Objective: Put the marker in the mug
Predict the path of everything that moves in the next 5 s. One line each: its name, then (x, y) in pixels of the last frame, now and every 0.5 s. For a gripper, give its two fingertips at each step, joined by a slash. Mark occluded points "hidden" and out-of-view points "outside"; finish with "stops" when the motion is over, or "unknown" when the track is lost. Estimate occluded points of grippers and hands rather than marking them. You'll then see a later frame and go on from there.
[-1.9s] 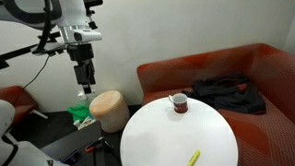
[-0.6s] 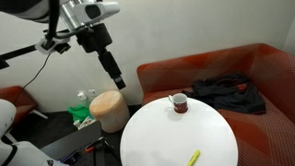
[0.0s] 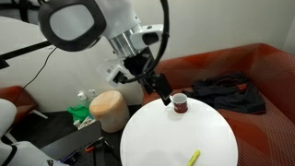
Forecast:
gripper: (168, 102)/(152, 93) (178, 128)/(160, 115) (180, 129)/(162, 116) (178, 146)/(160, 131) (188, 156)/(169, 142) (194, 159)/(174, 145) (194, 161)/(175, 147) (195, 164)/(176, 151) outside/(178, 154) (202, 164)/(183, 153) (204, 163)/(187, 153)

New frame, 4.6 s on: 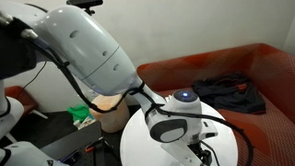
yellow marker: hidden hidden (193, 159) (193, 159) (184, 155) (174, 142) (163, 133) (158, 129) (160, 122) (159, 115) (160, 110)
gripper: (203, 164)/(184, 153) (203, 163)/(189, 153) (201, 160)/(194, 156) (199, 159)/(195, 156) (192, 152)/(188, 149) (184, 140)/(181, 137) (169, 130)/(168, 127) (167, 129)/(165, 127) (169, 121)/(167, 118) (166, 111)/(165, 109) (167, 110)/(165, 108)

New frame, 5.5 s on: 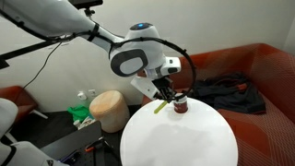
yellow marker: (163, 105) (163, 104) (164, 105) (163, 101) (165, 95) hidden hidden hidden hidden hidden hidden
gripper: (170, 102)/(167, 100) (168, 99)/(164, 98) (168, 101)/(165, 100) (167, 96)/(163, 95) (167, 90)/(163, 90) (170, 82)/(167, 82) (171, 81)/(168, 81) (174, 75)/(170, 76) (174, 77)/(170, 78) (174, 82)/(171, 83) (176, 84)/(173, 85)

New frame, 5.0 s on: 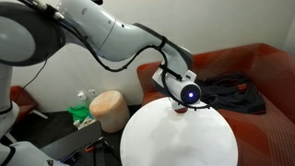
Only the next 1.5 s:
gripper: (176, 84)/(173, 85) (177, 87)/(174, 88) (180, 78)/(169, 81) (174, 64)/(160, 68)

